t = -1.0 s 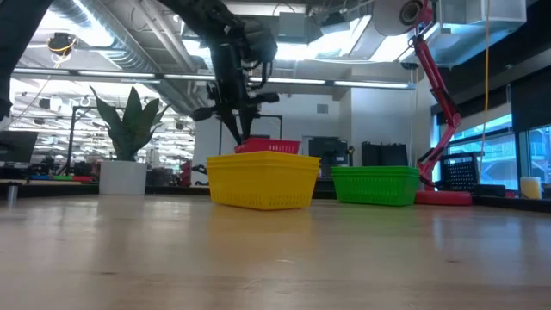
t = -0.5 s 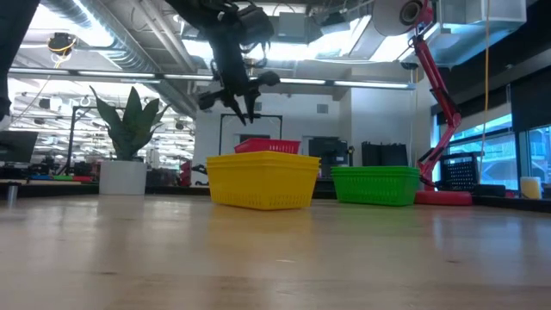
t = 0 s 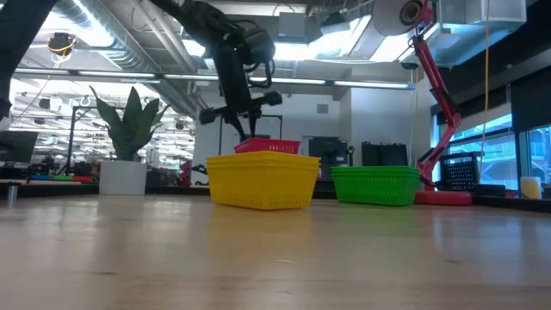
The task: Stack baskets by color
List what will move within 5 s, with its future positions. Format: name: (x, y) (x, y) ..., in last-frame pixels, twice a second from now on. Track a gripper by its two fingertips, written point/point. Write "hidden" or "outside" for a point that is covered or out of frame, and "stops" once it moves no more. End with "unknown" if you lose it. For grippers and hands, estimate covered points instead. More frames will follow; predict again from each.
red plastic basket: (268, 154) (266, 154) (267, 160) (268, 166) hidden hidden hidden hidden hidden hidden hidden
robot's left gripper: (249, 139)/(254, 138) (239, 144)/(244, 143) (241, 148)/(246, 147) (265, 133)/(269, 132) (272, 150)/(276, 148) (272, 127)/(276, 125) (233, 49)/(233, 49) outside outside outside outside

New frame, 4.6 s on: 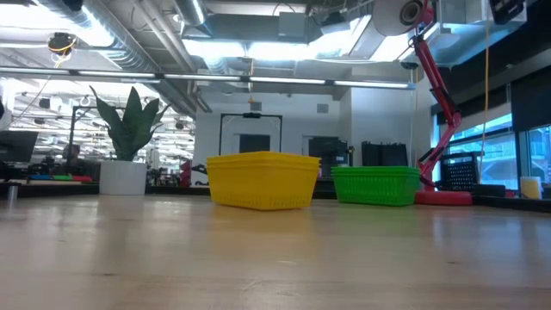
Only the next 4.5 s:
robot's left gripper: outside outside outside (127, 36)/(127, 36) (127, 66)/(127, 66) (129, 70)/(129, 70) stops
robot's right gripper: outside outside outside (450, 41)/(450, 41) (451, 46)/(451, 46) (450, 69)/(449, 69) stops

